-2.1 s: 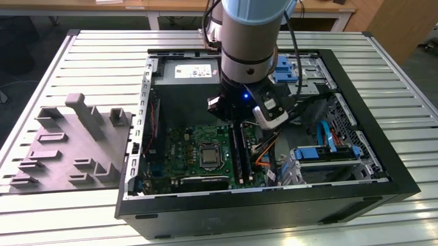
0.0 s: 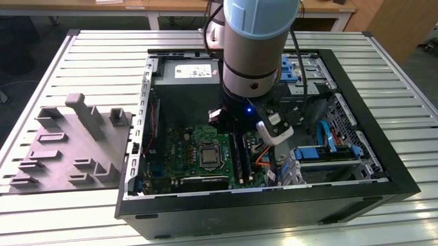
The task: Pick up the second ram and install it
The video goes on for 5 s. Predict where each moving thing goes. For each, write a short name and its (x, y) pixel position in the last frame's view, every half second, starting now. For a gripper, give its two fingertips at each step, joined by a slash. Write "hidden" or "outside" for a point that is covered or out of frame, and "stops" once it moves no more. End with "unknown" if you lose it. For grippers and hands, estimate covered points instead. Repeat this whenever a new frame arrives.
gripper: (240, 141)/(240, 141) (241, 146)/(241, 146) (242, 149)/(242, 149) (242, 153)/(242, 153) (242, 156)/(242, 156) (243, 158)/(242, 158) (243, 160)/(243, 160) stops

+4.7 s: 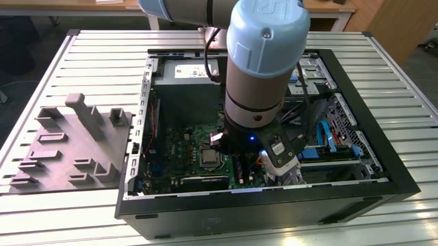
gripper: (242, 161)/(242, 161) (242, 162)/(242, 162) (242, 162)/(242, 162) (242, 163)/(242, 163) (242, 163)/(242, 163) (242, 163)/(242, 163) (243, 160)/(243, 160) (243, 157)/(243, 157) (244, 157)/(244, 157) (243, 153)/(243, 153) (242, 149)/(242, 149)

